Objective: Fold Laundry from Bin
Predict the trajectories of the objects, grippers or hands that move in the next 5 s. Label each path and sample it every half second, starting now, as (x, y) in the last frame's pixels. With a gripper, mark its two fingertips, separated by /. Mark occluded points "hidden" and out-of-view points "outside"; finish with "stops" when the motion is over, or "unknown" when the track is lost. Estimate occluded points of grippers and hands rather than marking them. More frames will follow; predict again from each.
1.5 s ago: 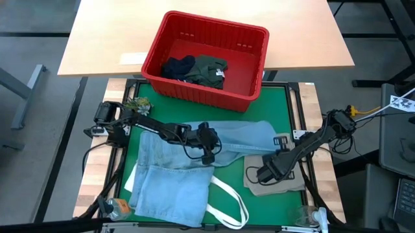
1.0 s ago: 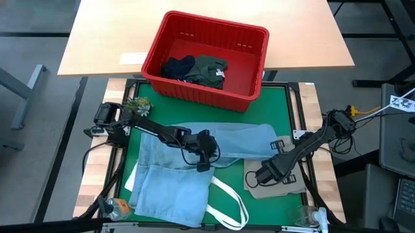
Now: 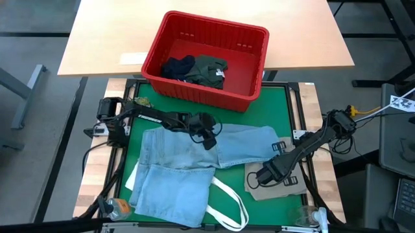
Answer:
robot's left gripper: (214, 130)/(217, 136) (216, 135)/(218, 140) (221, 139)/(221, 139) (215, 129)/(215, 129) (209, 124)/(209, 124) (209, 122)/(209, 124) (210, 123)/(212, 126) (213, 149)/(215, 152) (224, 157)/(226, 161) (226, 157)/(227, 162) (225, 160)/(226, 165)
robot's right gripper: (287, 163)/(287, 163) (286, 163)/(286, 162) (286, 163)/(286, 162) (286, 163)/(286, 163) (284, 160)/(284, 160) (286, 163)/(285, 159) (287, 164)/(285, 158) (285, 166)/(283, 160) (272, 158)/(271, 152) stops

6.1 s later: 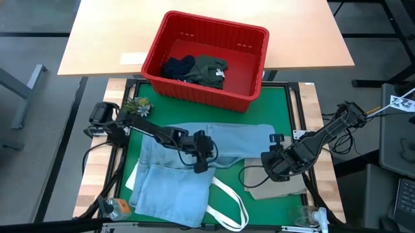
robot's left gripper: (213, 156)/(213, 156) (210, 160)/(210, 163) (210, 158)/(210, 165) (211, 155)/(211, 161) (212, 155)/(212, 161) (212, 155)/(213, 161) (212, 155)/(213, 161) (212, 155)/(213, 161) (212, 155)/(213, 161) (212, 155)/(213, 161) (213, 151)/(213, 156)
robot's right gripper: (270, 160)/(269, 154) (270, 160)/(269, 154) (281, 161)/(280, 155) (283, 155)/(282, 149) (279, 163)/(278, 157) (275, 170)/(275, 164) (277, 167)/(277, 161) (276, 164)/(275, 158) (275, 163)/(274, 158) (276, 161)/(275, 160) (264, 153)/(264, 152)

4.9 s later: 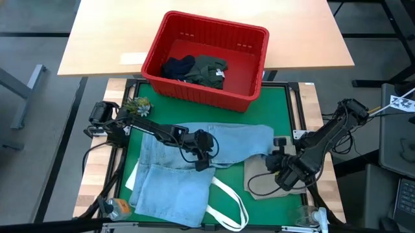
robot's left gripper: (212, 152)/(213, 158) (212, 147)/(214, 152) (222, 133)/(223, 139) (231, 138)/(231, 145) (242, 138)/(243, 149) (253, 143)/(254, 154) (253, 146)/(254, 157) (253, 146)/(254, 152) stops
robot's right gripper: (268, 156)/(268, 155) (244, 145)/(244, 144) (236, 141)/(236, 141) (240, 149)/(240, 148) (253, 150)/(253, 149) (259, 150)/(258, 149) (258, 150)/(258, 149) (258, 150)/(258, 149) (258, 151)/(257, 148) (272, 145)/(274, 135) (282, 147)/(283, 137)

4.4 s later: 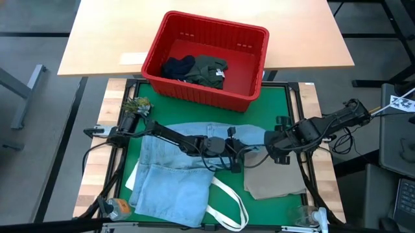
light blue denim pants with white straps: (187, 166) (187, 166) (187, 166) (187, 166) (187, 166) (187, 166) (187, 165) (183, 167) (180, 168) (179, 170) (178, 172)
robot's left gripper: (253, 148)/(253, 150) (253, 148)/(253, 150) (253, 148)/(253, 150) (253, 148)/(253, 150) (253, 148)/(253, 149) (253, 145)/(253, 146) (246, 141)/(247, 142) (231, 142)/(232, 142) (219, 148)/(220, 148) (206, 149)/(207, 149) (191, 154)/(192, 154)
robot's right gripper: (272, 145)/(273, 136) (280, 148)/(281, 138) (279, 146)/(281, 138) (271, 145)/(273, 137) (270, 144)/(271, 136) (269, 137)/(269, 136) (263, 125)/(263, 124) (236, 120)/(236, 119) (215, 125)/(215, 124) (206, 126)/(206, 126) (188, 129)/(188, 128)

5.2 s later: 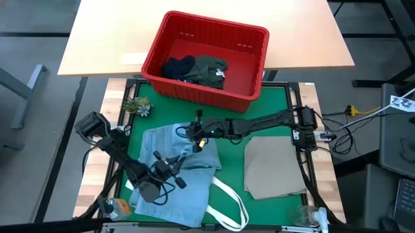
robot's left gripper: (186, 155)/(187, 155) (177, 157)/(177, 157) (175, 155)/(175, 156) (172, 160)/(173, 160) (172, 161)/(173, 162) (172, 159)/(174, 164) (168, 163)/(170, 169) (164, 172)/(165, 176) (160, 179)/(160, 182) (165, 180)/(165, 182) (175, 182)/(175, 184)
robot's right gripper: (181, 129)/(181, 129) (177, 131)/(177, 130) (173, 133)/(173, 132) (169, 135)/(169, 134) (168, 137)/(168, 136) (168, 137)/(168, 135) (165, 137)/(165, 130) (157, 119)/(159, 110) (186, 133)/(185, 125) (193, 147)/(193, 140) (205, 150)/(205, 144)

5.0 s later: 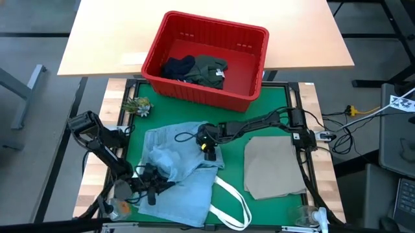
light blue denim pants with white straps: (180, 172) (188, 170) (187, 171) (185, 173) (183, 173) (185, 173) (193, 169) (196, 167) stops
robot's left gripper: (175, 182)/(175, 184) (178, 181)/(178, 183) (183, 187)/(183, 191) (180, 194)/(180, 197) (178, 198)/(178, 200) (174, 203)/(173, 205) (169, 204)/(168, 205) (180, 173)/(180, 174) (170, 165)/(169, 166) (173, 163)/(173, 163) (184, 161)/(184, 162)
robot's right gripper: (205, 150)/(205, 144) (211, 147)/(211, 141) (212, 140)/(212, 133) (212, 138)/(213, 130) (209, 143)/(209, 136) (214, 148)/(214, 142) (228, 147)/(228, 141) (226, 141)/(226, 135) (213, 148)/(212, 141) stops

